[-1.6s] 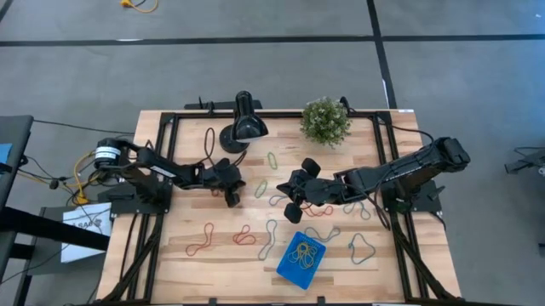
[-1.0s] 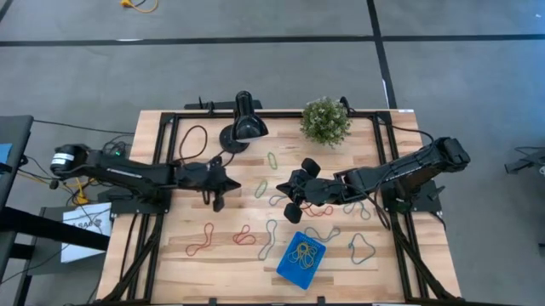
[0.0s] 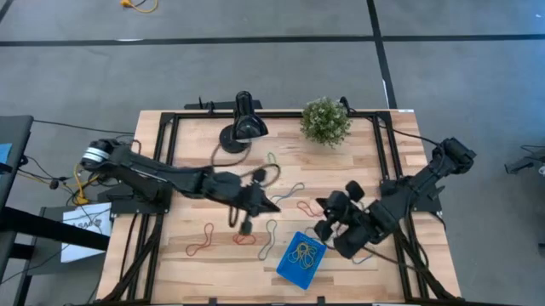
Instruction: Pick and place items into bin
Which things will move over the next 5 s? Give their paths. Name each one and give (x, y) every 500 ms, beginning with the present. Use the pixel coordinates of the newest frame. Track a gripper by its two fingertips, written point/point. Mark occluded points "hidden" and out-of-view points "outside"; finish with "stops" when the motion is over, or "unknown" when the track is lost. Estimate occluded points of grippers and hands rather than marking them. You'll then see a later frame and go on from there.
robot's left gripper: (281, 212)/(281, 212) (290, 228)/(290, 228) (245, 195)/(245, 195) (257, 224)/(253, 231) (273, 254)/(266, 262) (277, 255)/(271, 262) (279, 251)/(275, 259) (277, 251)/(277, 251) (277, 248)/(277, 248) (272, 242)/(272, 242) (285, 249)/(285, 249)
robot's right gripper: (317, 199)/(317, 199) (322, 206)/(322, 206) (307, 202)/(308, 200) (301, 195)/(302, 192) (302, 198)/(303, 195) (301, 199)/(302, 196) (300, 204)/(302, 201) (300, 205)/(302, 202) (300, 205)/(302, 202) (300, 205)/(302, 202) (317, 201)/(319, 198)

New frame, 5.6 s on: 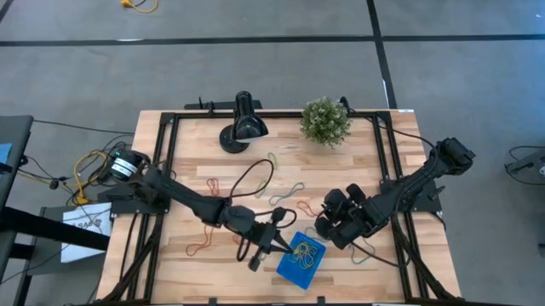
robot's left gripper: (294, 252)/(294, 252) (298, 252)/(298, 252) (305, 247)/(305, 248) (302, 250)/(299, 257) (264, 226)/(263, 229) (246, 199)/(246, 202) (217, 181)/(217, 184) (206, 181)/(207, 184) stops
robot's right gripper: (322, 204)/(324, 202) (321, 205)/(323, 203) (321, 205)/(323, 203) (321, 205)/(323, 203) (320, 205)/(322, 202) (317, 206)/(319, 203) (344, 212)/(346, 210) (345, 245)/(347, 243) (350, 244)/(351, 242) (342, 242)/(343, 239) (346, 250)/(349, 244)

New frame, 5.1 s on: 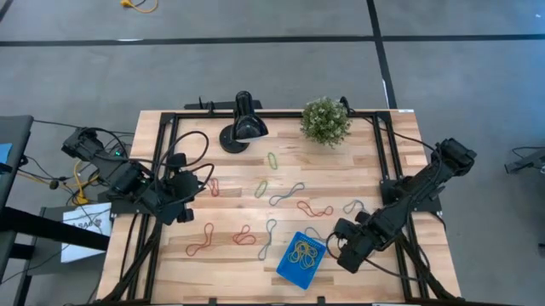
teal rubber band: hidden hidden hidden hidden hidden (359, 251) hidden (301, 255) stops
robot's right gripper: (345, 251)/(348, 244) (341, 253)/(345, 244) (350, 255)/(354, 245) (351, 247)/(355, 238) (349, 246)/(352, 240) (351, 241)/(351, 241) (323, 232)/(323, 232) (302, 247)/(302, 247) (302, 260)/(302, 260) (305, 257)/(306, 250) (336, 232)/(340, 225)

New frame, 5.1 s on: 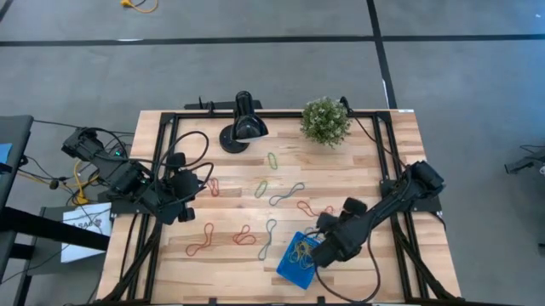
blue rubber band: hidden hidden (357, 209) (357, 209) (357, 209) (357, 209) hidden (317, 240) (308, 254) (304, 260) (304, 258)
robot's right gripper: (342, 228)/(346, 220) (357, 217)/(362, 211) (362, 210)/(367, 204) (359, 210)/(365, 203) (360, 210)/(365, 205) (362, 209)/(362, 209) (335, 210)/(335, 210) (314, 240)/(314, 240) (302, 259)/(302, 259) (301, 258)/(301, 258) (303, 259)/(304, 255)

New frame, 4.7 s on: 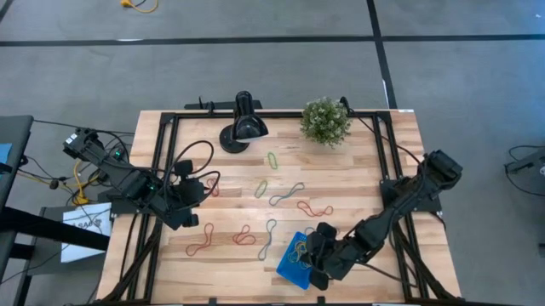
blue rubber band: (323, 234) (323, 234) (323, 234) (323, 234) (323, 234) (323, 234) (322, 237) (316, 252) (303, 258) (299, 257) (298, 256)
robot's right gripper: (301, 259)/(301, 259) (306, 252)/(308, 246) (336, 234)/(338, 227) (340, 236)/(342, 230) (337, 236)/(338, 230) (337, 238)/(338, 234) (333, 239)/(333, 239) (316, 252)/(316, 252) (304, 261)/(304, 261) (299, 254)/(299, 251) (297, 248)/(297, 244)

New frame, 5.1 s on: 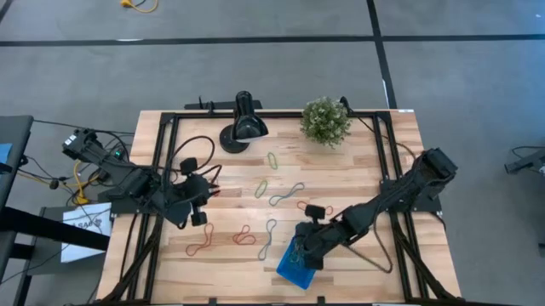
blue rubber band: (287, 194) (287, 194) (287, 194) (287, 194) (287, 194) (287, 194) (289, 194) (287, 206) (286, 220) (304, 248) (304, 252)
robot's left gripper: (220, 187)/(220, 190) (247, 196)/(247, 200) (276, 208)/(275, 217) (274, 201)/(274, 210) (275, 202)/(274, 208) (276, 204)/(276, 207) (279, 205)/(279, 205) (273, 196)/(273, 196) (276, 216)/(276, 216) (297, 245)/(297, 245) (296, 250)/(296, 250)
robot's right gripper: (297, 243)/(297, 239) (299, 213)/(301, 209) (300, 212)/(301, 209) (300, 212)/(301, 209) (300, 212)/(301, 209) (300, 212)/(301, 209) (300, 212)/(301, 209) (301, 212)/(302, 208) (304, 210)/(305, 206) (322, 200)/(323, 197) (324, 209)/(326, 206)

